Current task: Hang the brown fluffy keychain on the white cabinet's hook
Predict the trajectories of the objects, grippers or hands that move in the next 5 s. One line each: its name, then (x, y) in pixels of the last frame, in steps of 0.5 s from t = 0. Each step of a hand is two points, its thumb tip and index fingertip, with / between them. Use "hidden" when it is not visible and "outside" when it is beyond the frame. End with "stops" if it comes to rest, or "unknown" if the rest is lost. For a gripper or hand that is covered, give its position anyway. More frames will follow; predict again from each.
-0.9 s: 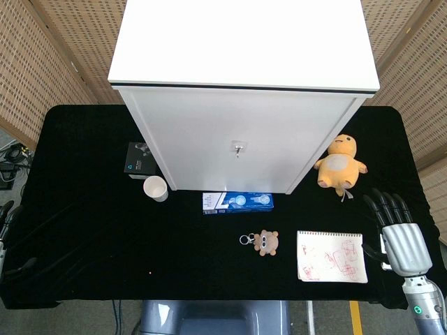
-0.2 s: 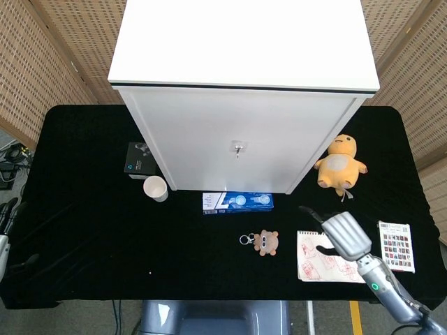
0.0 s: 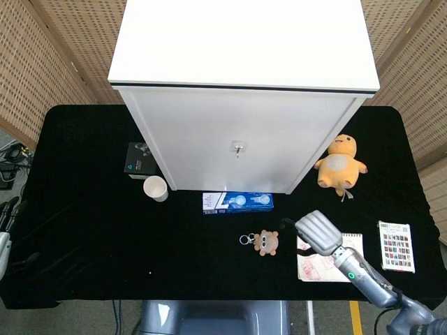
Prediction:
brown fluffy keychain: (263, 242) (263, 242) (263, 242) (263, 242) (263, 242) (263, 242) (263, 242) (263, 242) (262, 242) (253, 243) (241, 239)
right robot hand: (296, 251)/(281, 227) (256, 246)/(247, 233) (248, 241)/(242, 234) (245, 241)/(240, 235) (244, 241)/(239, 236) (244, 241)/(241, 238) (245, 242)/(242, 239) (245, 241)/(242, 238) (244, 241)/(240, 237) (238, 238)/(233, 233) (234, 226)/(230, 221)

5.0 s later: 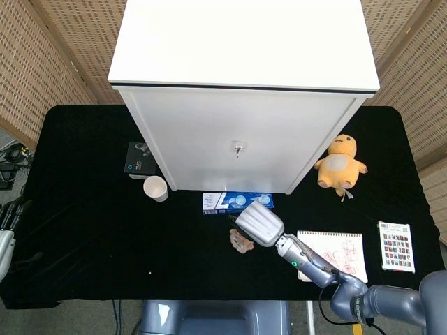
brown fluffy keychain: (241, 239) (247, 229) (253, 201) (249, 192) (237, 187) (236, 179) (236, 174) stops
right robot hand: (234, 226)/(230, 221) (243, 216)/(239, 210) (249, 189)/(245, 183) (241, 176)/(237, 170) (227, 168)/(223, 163) (226, 163)/(221, 157) (225, 159)/(221, 154) (227, 158)/(223, 152) (230, 158)/(227, 153) (242, 167)/(240, 161) (298, 188)/(294, 180)

